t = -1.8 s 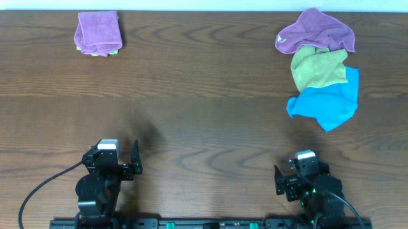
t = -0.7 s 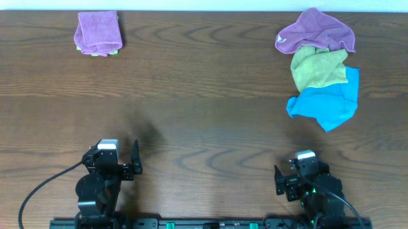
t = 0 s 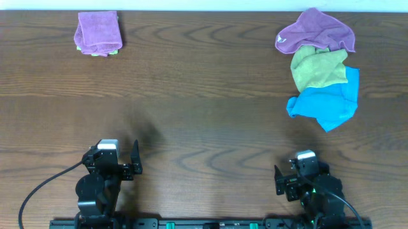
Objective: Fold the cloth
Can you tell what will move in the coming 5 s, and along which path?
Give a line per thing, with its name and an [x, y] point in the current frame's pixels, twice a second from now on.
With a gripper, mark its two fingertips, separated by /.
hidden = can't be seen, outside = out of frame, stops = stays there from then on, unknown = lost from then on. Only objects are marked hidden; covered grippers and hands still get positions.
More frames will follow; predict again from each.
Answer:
blue cloth: [328, 100] [328, 100] [328, 100] [328, 100] [328, 100] [327, 99] [326, 97] [321, 95] [294, 94] [223, 65] [231, 76]
green cloth: [317, 67] [317, 67] [317, 67] [317, 67] [317, 67] [317, 67] [317, 67] [317, 67] [316, 67] [309, 72] [307, 73]
robot's right gripper: [276, 167]/[308, 159] [292, 126]/[329, 122] [320, 126]/[344, 144] [307, 96]/[330, 116] [290, 99]/[314, 116] [290, 111]/[309, 129] [310, 102]/[325, 123] [304, 97]/[313, 110] [299, 68]/[299, 68] [240, 34]/[240, 34] [232, 54]/[232, 54]

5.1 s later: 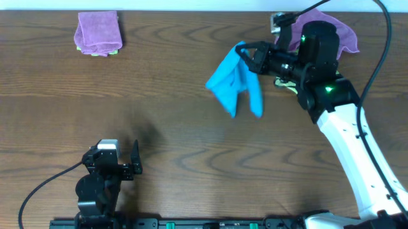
blue cloth: [237, 81] [183, 87] [172, 120] [174, 128] [174, 129] [174, 129] [174, 129] [190, 96] [224, 49] [215, 79] [209, 97]
robot's right gripper: [236, 47]/[236, 47] [190, 40]/[190, 40] [218, 95]/[240, 99] [206, 122]/[217, 119] [217, 131]/[231, 128] [217, 134]/[227, 133] [215, 136]/[224, 135] [205, 103]/[205, 103] [219, 32]/[219, 32] [177, 104]/[198, 86] [206, 109]/[221, 103]

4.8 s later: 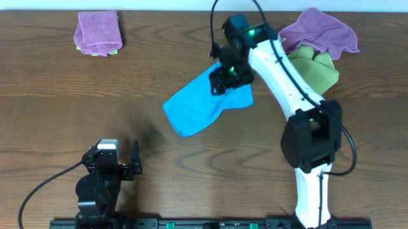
robot's right gripper: [212, 96]/[230, 89] [198, 125]/[213, 116] [198, 119]/[212, 110] [204, 117]/[208, 115] [201, 104]/[201, 104] [160, 48]/[171, 41] [199, 79]/[205, 76] [247, 86]/[247, 86] [259, 70]/[259, 70] [247, 95]/[247, 95] [244, 100]/[244, 100]

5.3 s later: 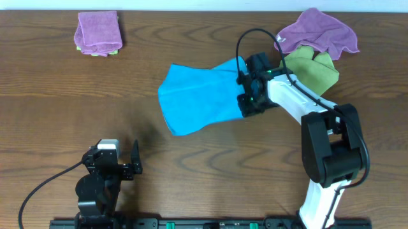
blue cloth: [204, 95] [209, 103] [214, 107] stops
robot's left gripper: [104, 141]/[136, 142] [104, 141]/[136, 142] [103, 139]/[136, 140] [132, 123]/[164, 146] [124, 102]/[156, 116] [174, 43]/[199, 59] [197, 64]/[217, 83] [204, 67]/[224, 81] [197, 70]/[197, 70] [194, 72]/[194, 72] [191, 71]/[191, 71]
robot's right gripper: [248, 114]/[248, 114] [255, 138]/[255, 138] [268, 97]/[268, 97] [249, 104]/[270, 98] [266, 86]/[302, 78] [290, 87]/[332, 83] [305, 89]/[348, 89] [305, 94]/[347, 95] [305, 94]/[347, 96] [306, 94]/[346, 96] [293, 120]/[314, 122]

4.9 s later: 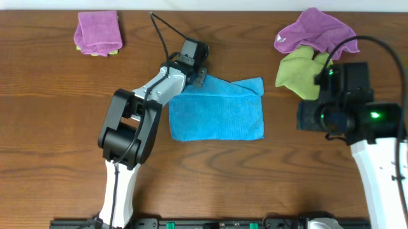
blue cloth: [215, 108] [213, 100] stops
robot's left gripper: [194, 72]/[194, 72] [171, 69]/[171, 69] [164, 66]/[171, 67] [151, 68]/[152, 68] [152, 118]/[165, 114] [164, 136]/[174, 130] [168, 140]/[178, 133] [171, 136]/[178, 131] [175, 130]/[176, 130] [172, 140]/[180, 134] [178, 142]/[186, 137]
robot's right gripper: [297, 116]/[319, 118] [289, 119]/[306, 120] [284, 114]/[308, 115] [294, 102]/[315, 103] [264, 119]/[276, 121] [261, 122]/[273, 124] [258, 124]/[270, 127] [252, 126]/[260, 128] [257, 131]/[257, 131] [261, 123]/[261, 123] [261, 124]/[261, 124]

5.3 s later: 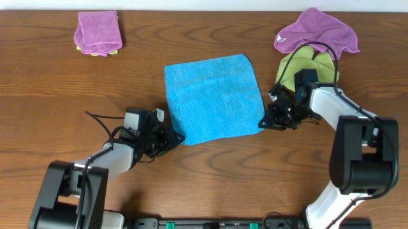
blue cloth: [214, 100] [215, 98] [212, 88] [209, 76] stops
robot's left gripper: [179, 141]/[184, 138] [185, 126]/[185, 126] [174, 94]/[175, 93] [169, 73]/[169, 72] [164, 64]/[165, 64] [167, 76]/[167, 76] [168, 81]/[168, 80] [161, 85]/[175, 75] [161, 67]/[176, 60] [180, 77]/[180, 77] [173, 71]/[174, 71]
robot's right gripper: [260, 126]/[260, 126] [258, 127]/[258, 127] [256, 85]/[256, 85] [248, 75]/[248, 75] [242, 58]/[242, 58] [245, 67]/[245, 67] [245, 67]/[245, 67] [236, 62]/[255, 67] [243, 41]/[262, 46] [248, 51]/[248, 51] [244, 66]/[244, 66]

